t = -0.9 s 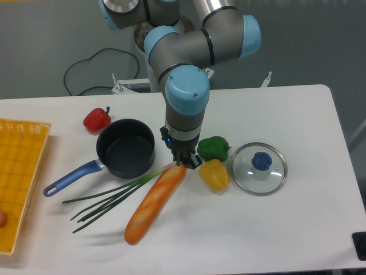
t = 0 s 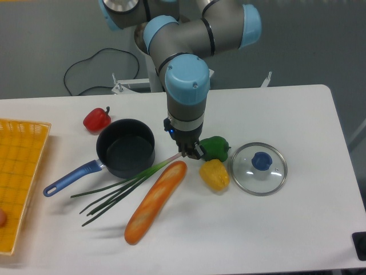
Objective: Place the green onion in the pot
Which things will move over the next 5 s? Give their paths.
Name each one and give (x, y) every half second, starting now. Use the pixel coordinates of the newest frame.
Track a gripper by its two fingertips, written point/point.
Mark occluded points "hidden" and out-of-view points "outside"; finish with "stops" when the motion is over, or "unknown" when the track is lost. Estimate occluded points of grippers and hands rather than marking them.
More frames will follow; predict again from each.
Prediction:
green onion: (132, 183) (136, 156) (140, 129) (143, 108) (142, 113) (143, 122) (146, 128) (149, 133) (149, 134) (148, 134) (146, 135)
gripper: (187, 154)/(185, 152) (184, 138)/(182, 136) (190, 93)/(188, 91) (193, 76)/(191, 74) (190, 84)/(189, 82) (190, 97)/(188, 94) (194, 102)/(192, 99) (197, 109)/(195, 107) (196, 110)/(194, 107) (192, 111)/(190, 108) (191, 111)/(188, 108)

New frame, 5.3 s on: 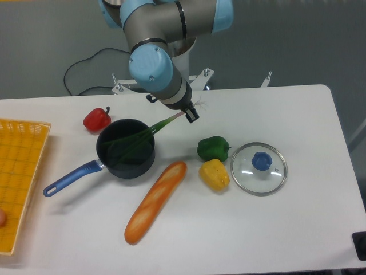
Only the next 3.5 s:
gripper: (190, 111)/(188, 107) (189, 110)/(186, 107) (186, 113)/(183, 109) (183, 115)/(180, 111) (183, 115)/(180, 112) (186, 121)/(175, 106) (191, 134)/(174, 110) (204, 147)/(183, 124)

